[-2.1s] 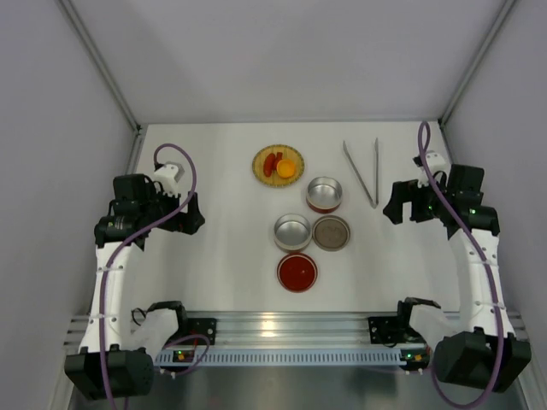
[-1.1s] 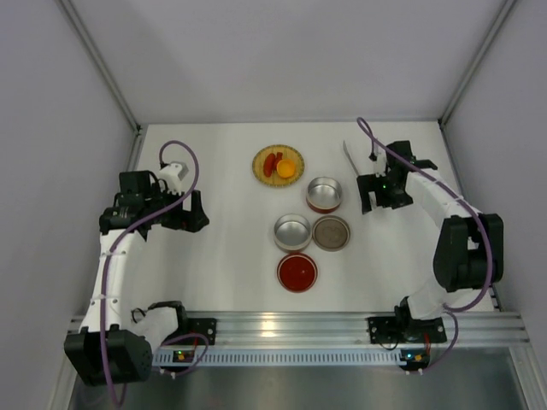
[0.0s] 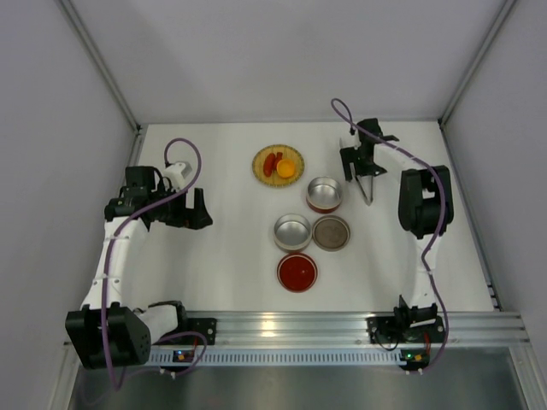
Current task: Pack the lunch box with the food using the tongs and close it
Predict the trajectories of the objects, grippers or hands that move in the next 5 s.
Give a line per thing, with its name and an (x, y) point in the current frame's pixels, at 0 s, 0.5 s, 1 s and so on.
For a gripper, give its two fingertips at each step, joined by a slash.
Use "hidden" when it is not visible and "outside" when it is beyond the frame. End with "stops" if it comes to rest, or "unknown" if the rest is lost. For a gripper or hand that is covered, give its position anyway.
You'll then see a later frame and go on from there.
metal tongs: (362, 169) (357, 168) (362, 161) (369, 152) (339, 157) (317, 156) (307, 160) (311, 157) (313, 156) (316, 159) (318, 160)
robot's left gripper: (187, 217)/(212, 221) (188, 217)/(212, 221) (188, 217)/(212, 221) (189, 213)/(213, 220) (191, 200)/(214, 218) (192, 202)/(215, 216) (194, 204)/(217, 214) (200, 206)/(220, 216) stops
robot's right gripper: (349, 181)/(373, 176) (349, 177)/(366, 173) (360, 181)/(367, 179) (368, 155)/(371, 153) (339, 163)/(343, 160) (316, 161)/(323, 156) (308, 167)/(316, 161) (318, 163)/(326, 157) (316, 164)/(323, 157) (317, 166)/(322, 161) (320, 165)/(322, 163)

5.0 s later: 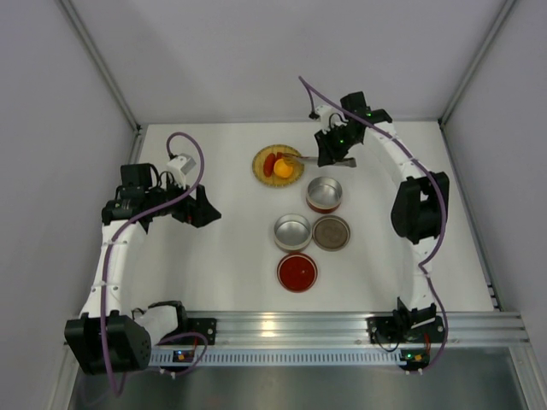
metal tongs: (317, 160) (332, 164) (341, 195) (336, 218) (330, 218) (325, 212) (314, 174) (302, 160) (299, 166) (294, 167) (300, 171)
round orange food: (283, 168) (291, 170) (297, 204) (296, 231) stops
robot's right gripper: (319, 165)/(321, 163) (333, 162)/(335, 159) (351, 211)/(352, 208) (339, 221)/(340, 218) (333, 222)/(334, 219) (329, 220)/(333, 212) (314, 177)/(321, 171) (301, 163)/(311, 160) (297, 174)/(307, 171) (292, 174)/(302, 172) (297, 176)/(307, 174)

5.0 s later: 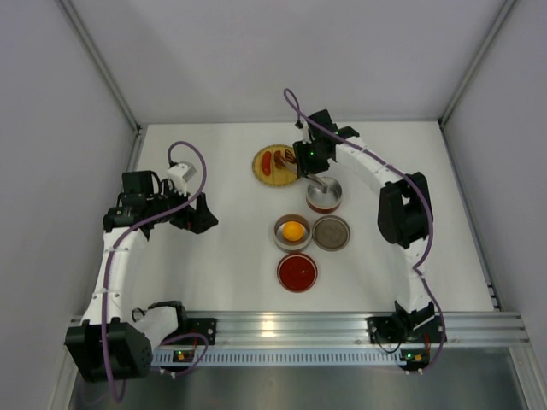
metal tongs: (301, 171) (296, 173) (297, 172) (303, 172) (312, 170) (341, 176) (351, 193) (348, 196) (347, 196) (344, 189) (324, 175)
red toy drumstick: (279, 160) (279, 159) (279, 158) (281, 156) (286, 155) (311, 163) (321, 185) (320, 190) (319, 192) (327, 199) (327, 199)
robot's right gripper: (298, 177)/(308, 175) (293, 181)/(302, 177) (297, 179)/(304, 175) (301, 180)/(307, 177) (312, 174)/(318, 169) (350, 180)/(356, 175) (356, 198)/(361, 193) (352, 202)/(357, 196) (351, 201)/(356, 195) (349, 195)/(357, 187) (338, 178)/(345, 173)

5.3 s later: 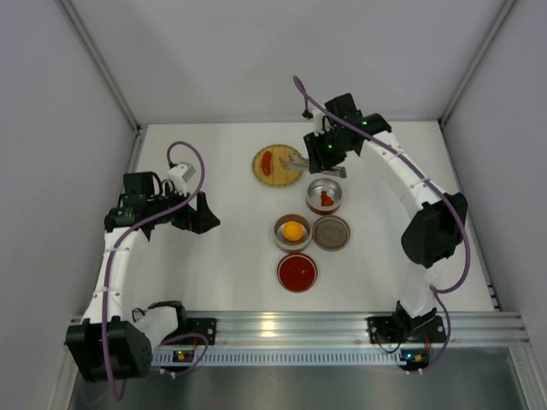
metal tongs: (310, 166) (289, 167) (285, 167) (284, 167) (292, 168) (324, 165) (349, 189) stops
red sausage: (266, 163) (266, 163) (267, 163) (267, 163) (273, 165) (294, 159) (321, 184) (325, 188) (326, 192) (323, 195) (322, 195)
robot's right gripper: (311, 171)/(319, 167) (287, 173)/(296, 170) (283, 173)/(292, 169) (281, 173)/(290, 170) (290, 173)/(296, 171) (324, 168)/(330, 164) (352, 194)/(357, 191) (355, 195)/(360, 192) (355, 199)/(360, 196) (353, 201)/(362, 196) (352, 193)/(361, 188)

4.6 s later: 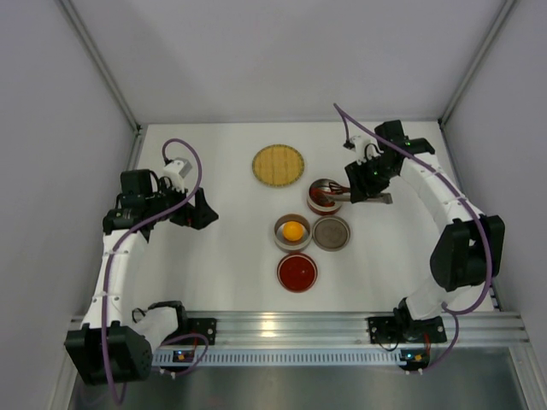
metal tongs: (351, 194) (353, 192) (356, 190) (360, 189) (361, 179) (367, 168) (405, 154) (380, 167) (366, 172) stops
robot's left gripper: (195, 208)/(217, 215) (195, 208)/(218, 215) (195, 208)/(218, 215) (195, 208)/(218, 215) (196, 208)/(218, 215) (196, 208)/(218, 215) (196, 207)/(218, 214) (198, 208)/(219, 213) (198, 209)/(220, 214) (196, 207)/(218, 215) (200, 215)/(219, 227)
robot's right gripper: (352, 201)/(363, 195) (353, 192)/(361, 187) (358, 197)/(366, 191) (363, 196)/(370, 189) (362, 185)/(369, 179) (361, 173)/(368, 168) (411, 161)/(420, 160) (372, 173)/(379, 173) (356, 180)/(372, 179) (356, 173)/(380, 166) (360, 214)/(370, 187)

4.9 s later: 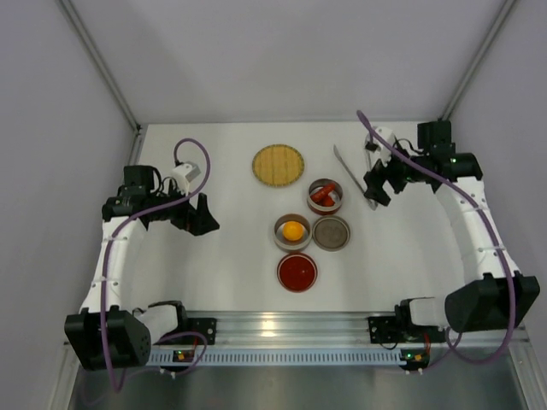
grey-brown round lid: (331, 232) (331, 232) (331, 232) (331, 232) (329, 231) (327, 231) (327, 232) (317, 224) (311, 207) (305, 194) (302, 190)
robot's left gripper: (199, 214)/(219, 225) (203, 216)/(221, 228) (206, 218)/(223, 228) (208, 222)/(224, 232) (208, 223)/(224, 232) (208, 223)/(224, 232) (208, 222)/(224, 231) (210, 207)/(225, 226) (224, 196)/(236, 227) (274, 190)/(283, 219) (286, 174)/(296, 199)
robot's right gripper: (365, 195)/(380, 169) (342, 253)/(340, 236) (335, 246)/(333, 236) (335, 250)/(333, 243) (332, 249)/(331, 244) (331, 250)/(331, 246) (334, 257)/(334, 257) (318, 236)/(318, 235) (315, 231)/(315, 230) (308, 206)/(308, 205) (307, 206)/(307, 206)

